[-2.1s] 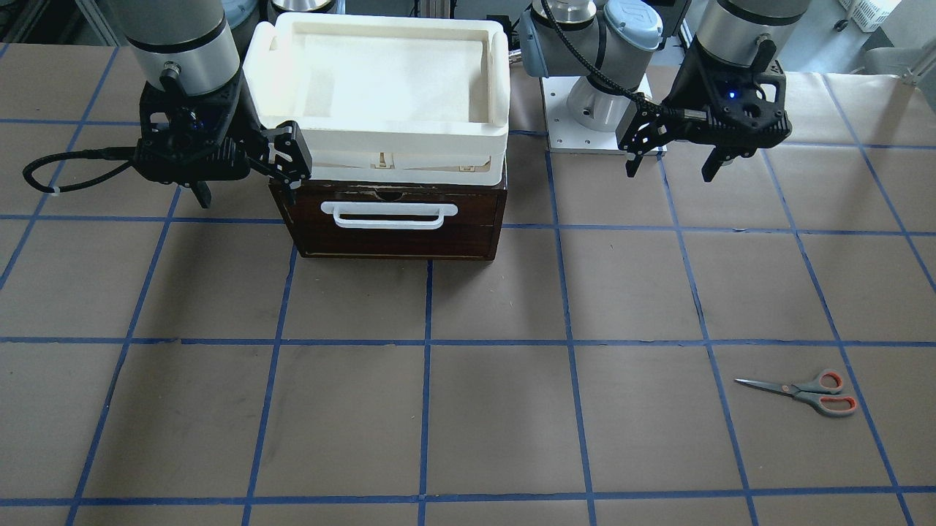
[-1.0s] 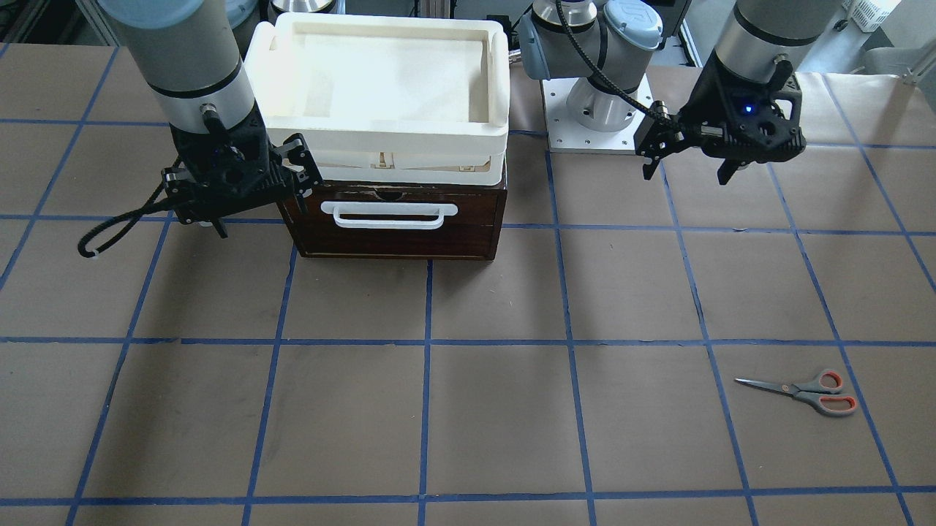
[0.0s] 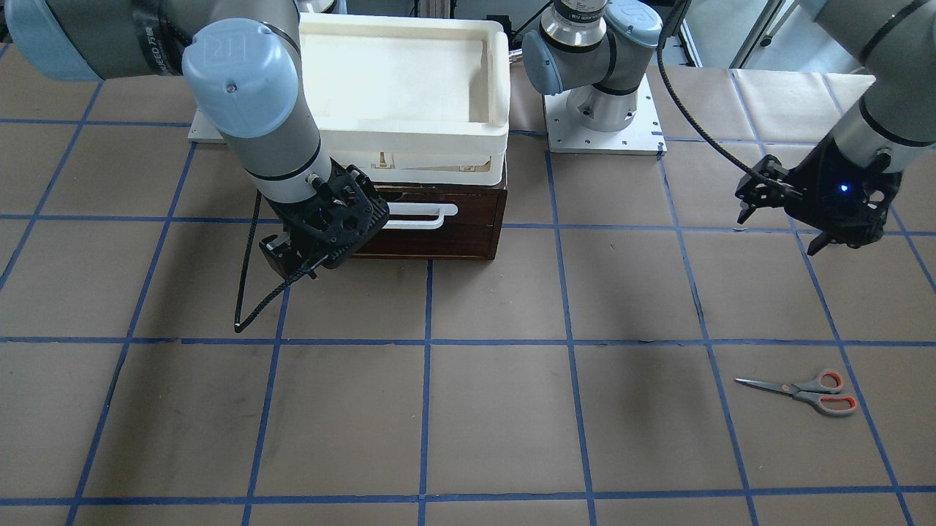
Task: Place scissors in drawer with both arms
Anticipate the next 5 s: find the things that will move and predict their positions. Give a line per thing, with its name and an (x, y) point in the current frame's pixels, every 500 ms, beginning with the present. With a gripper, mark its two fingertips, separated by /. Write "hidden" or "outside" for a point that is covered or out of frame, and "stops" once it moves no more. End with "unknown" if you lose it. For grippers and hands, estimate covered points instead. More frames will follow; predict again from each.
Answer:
robot's left gripper: (822, 276)/(762, 242) (837, 316)/(785, 276) (841, 361)/(800, 313) (828, 398)/(799, 347) (808, 414)/(789, 363) (802, 421)/(789, 371) (799, 420)/(787, 372) (796, 417)/(786, 374) (799, 405)/(795, 386) stops
robot's right gripper: (367, 230)/(322, 276) (382, 224)/(348, 275) (369, 224)/(341, 277) (372, 221)/(352, 276) (394, 218)/(380, 273) (394, 216)/(384, 271) (391, 204)/(380, 261) (385, 207)/(374, 262) (385, 215)/(375, 270) stops

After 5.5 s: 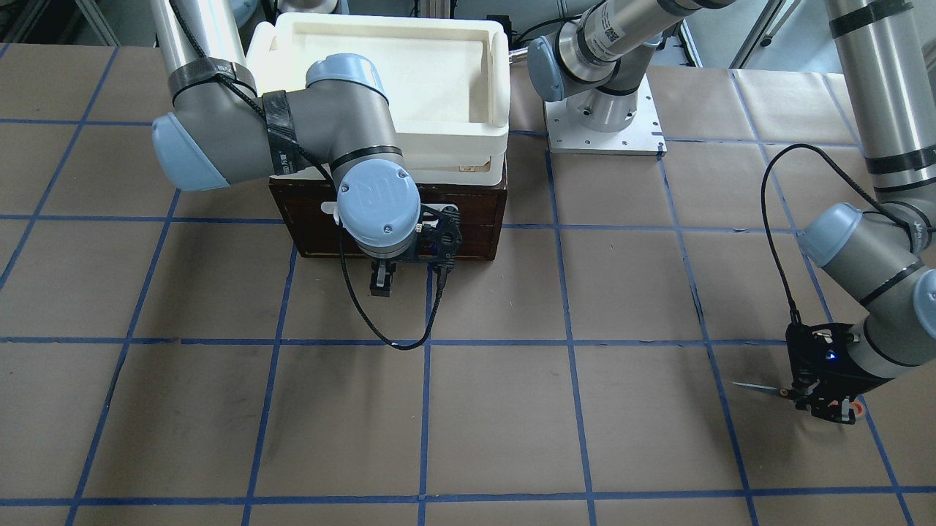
scissors with orange-grey handles: (806, 394) (806, 393) (805, 383) (803, 356) (802, 342) (800, 335) stops
wooden drawer with white handle: (392, 181) (392, 184) (392, 188) (391, 195) (389, 206) (386, 219) (385, 230) (383, 241) (382, 252) stops
robot's left gripper: (795, 408)/(792, 390) (796, 407)/(792, 389) (803, 393)/(799, 374) (802, 362)/(798, 343) (801, 352)/(797, 332) stops
robot's right gripper: (392, 219)/(383, 273) (394, 230)/(387, 284) (395, 240)/(389, 295) (393, 249)/(387, 304) (391, 262)/(384, 318) (388, 279)/(380, 336) (385, 298)/(377, 356) (381, 314)/(371, 374) (382, 326)/(372, 386) (388, 328)/(378, 389) (390, 333)/(380, 394)

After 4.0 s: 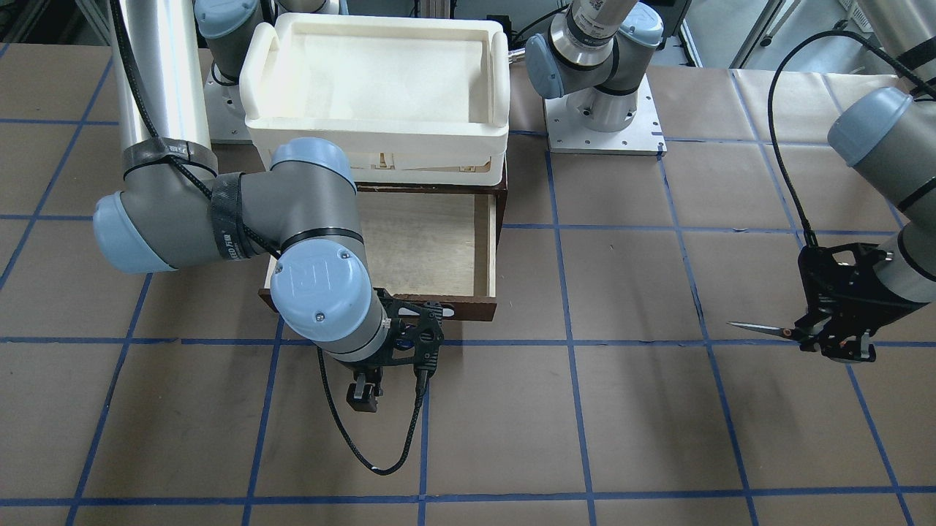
scissors with orange-grey handles: (800, 335) (800, 335) (800, 335) (799, 336) (762, 333) (724, 330) (668, 319) (591, 296) (516, 272) (465, 261) (449, 269)
robot's left gripper: (800, 349)/(796, 329) (800, 349)/(795, 329) (799, 350)/(794, 330) (797, 350)/(793, 330) (788, 348)/(783, 328) (745, 346)/(741, 326) (660, 332)/(658, 311) (584, 306)/(584, 286) (499, 280)/(502, 261) (446, 260)/(451, 242) (422, 262)/(429, 244)
robot's right gripper: (382, 326)/(372, 386) (388, 328)/(378, 389) (390, 334)/(380, 395) (388, 339)/(378, 401) (385, 332)/(370, 396) (375, 288)/(344, 352) (364, 229)/(310, 282) (302, 170)/(229, 206) (289, 159)/(210, 179) (288, 155)/(210, 168) (275, 152)/(195, 158)

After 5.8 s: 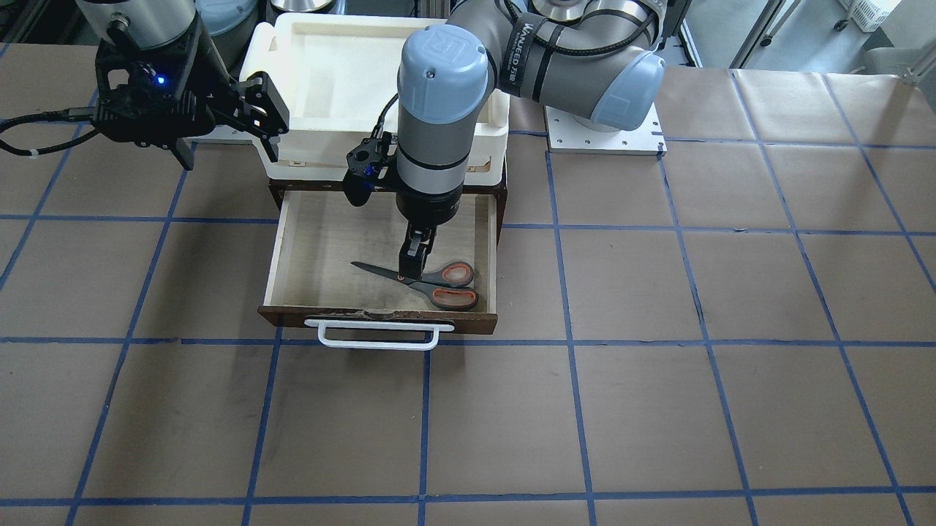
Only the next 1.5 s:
robot's left gripper: (411, 272)/(425, 231) (452, 256)/(449, 214) (583, 239)/(530, 204) (705, 221)/(630, 204)

